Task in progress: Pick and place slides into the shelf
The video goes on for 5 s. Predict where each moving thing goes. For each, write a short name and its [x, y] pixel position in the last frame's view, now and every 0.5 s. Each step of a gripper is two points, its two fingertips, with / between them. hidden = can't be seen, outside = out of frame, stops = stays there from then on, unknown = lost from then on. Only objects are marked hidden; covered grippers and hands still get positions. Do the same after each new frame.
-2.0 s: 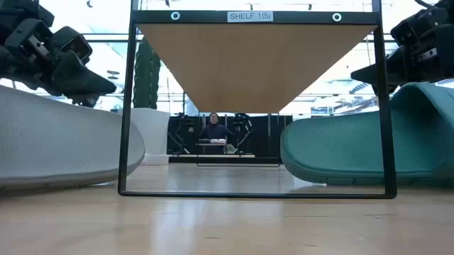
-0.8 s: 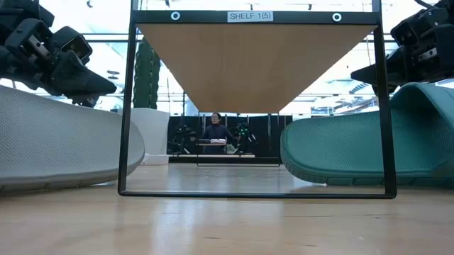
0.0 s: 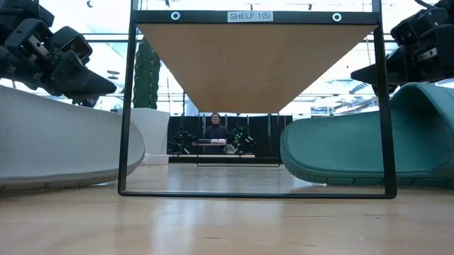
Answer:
robot's left gripper: [113, 89]/[112, 87] [114, 90]/[112, 87] [113, 89]/[112, 87] [113, 89]/[112, 87] [114, 88]/[112, 86] [114, 88]/[112, 87] [114, 87]/[113, 86] [115, 84]/[114, 82] [123, 32]/[123, 32] [121, 8]/outside outside

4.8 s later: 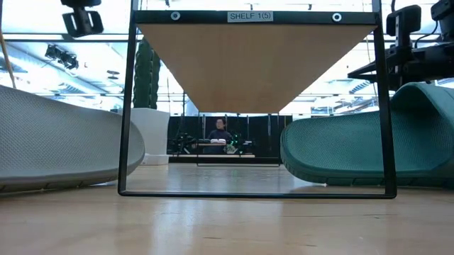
white slide sandal: [57, 140] [57, 140] [57, 140] [57, 140] [57, 140] [57, 140] [54, 121] [50, 97] [92, 28] [155, 2] hidden
robot's left gripper: outside [56, 18]/outside [35, 67]/[39, 20] [27, 114]/[32, 77] [51, 126]/[54, 92] [52, 146]/[58, 122] [56, 129]/[60, 119] [32, 90]/[36, 78] [97, 25]/[103, 15] outside outside
robot's right gripper: [346, 70]/[346, 72] [347, 69]/[347, 71] [348, 68]/[348, 70] [348, 69]/[348, 71] [348, 69]/[348, 71] [348, 69]/[348, 71] [348, 72]/[349, 74] [349, 75]/[349, 76] [350, 78]/[350, 80] [350, 78]/[350, 80] [356, 74]/[356, 76]

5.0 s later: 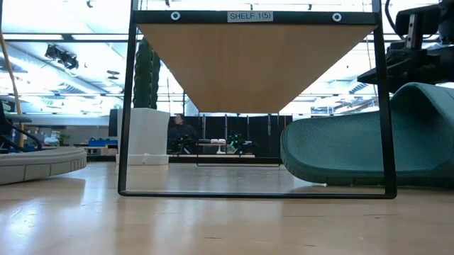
white slide sandal: hidden hidden hidden hidden hidden hidden hidden [287, 6] [252, 18] hidden hidden
robot's left gripper: outside outside outside outside outside outside outside [239, 2]/outside [209, 34]/[210, 27] [206, 51]/[206, 45] [206, 46]/[207, 40]
robot's right gripper: [356, 74]/[356, 76] [357, 62]/[356, 64] [352, 57]/[351, 59] [360, 47]/[360, 49] [362, 38]/[361, 40] [363, 24]/[362, 26] [364, 11]/[363, 14] [362, 19]/[361, 21] [358, 27]/[358, 29] [354, 36]/[353, 38] [353, 38]/[353, 41]

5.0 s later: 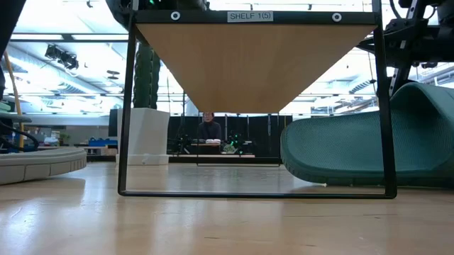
robot's left gripper: [206, 46]/[207, 40] [204, 28]/[205, 22] outside outside outside outside [211, 30]/[213, 24] [201, 45]/[203, 40] [203, 54]/[205, 49] [202, 63]/[205, 58] [210, 73]/[212, 67]
robot's right gripper: [353, 38]/[353, 41] [353, 39]/[353, 41] [353, 39]/[352, 41] [351, 41]/[350, 43] [349, 43]/[348, 45] stops

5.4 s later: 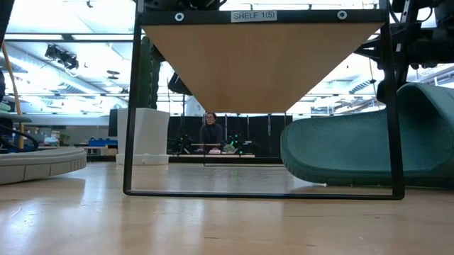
robot's left gripper: [210, 77]/[213, 70] [216, 76]/[222, 61] [225, 76]/[230, 62] [225, 78]/[234, 60] [227, 79]/[239, 60] [227, 84]/[245, 66] [224, 78]/[242, 60] [217, 80]/[236, 62] [218, 80]/[236, 63] [220, 80]/[238, 63] [224, 79]/[243, 60]
robot's right gripper: [348, 44]/[348, 46] [342, 40]/[341, 44] [342, 34]/[340, 50] stops

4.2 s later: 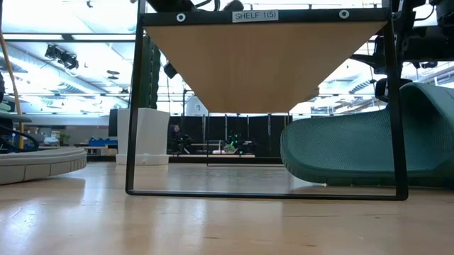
robot's left gripper: [221, 80]/[238, 62] [222, 82]/[240, 64] [224, 72]/[242, 53] [234, 55]/[249, 32] [237, 52]/[251, 30] [244, 40]/[256, 16] [231, 48]/[246, 26] [219, 65]/[233, 52] [213, 76]/[223, 67] [208, 80]/[216, 74] [202, 83]/[211, 77]
robot's right gripper: [343, 34]/[342, 51] [343, 34]/[342, 51] [344, 34]/[343, 51] [345, 36]/[343, 54] [340, 36]/[338, 54] [323, 58]/[326, 73] [312, 59]/[315, 73] [312, 59]/[315, 74] [310, 64]/[313, 78] [308, 69]/[312, 82] [308, 70]/[312, 83]

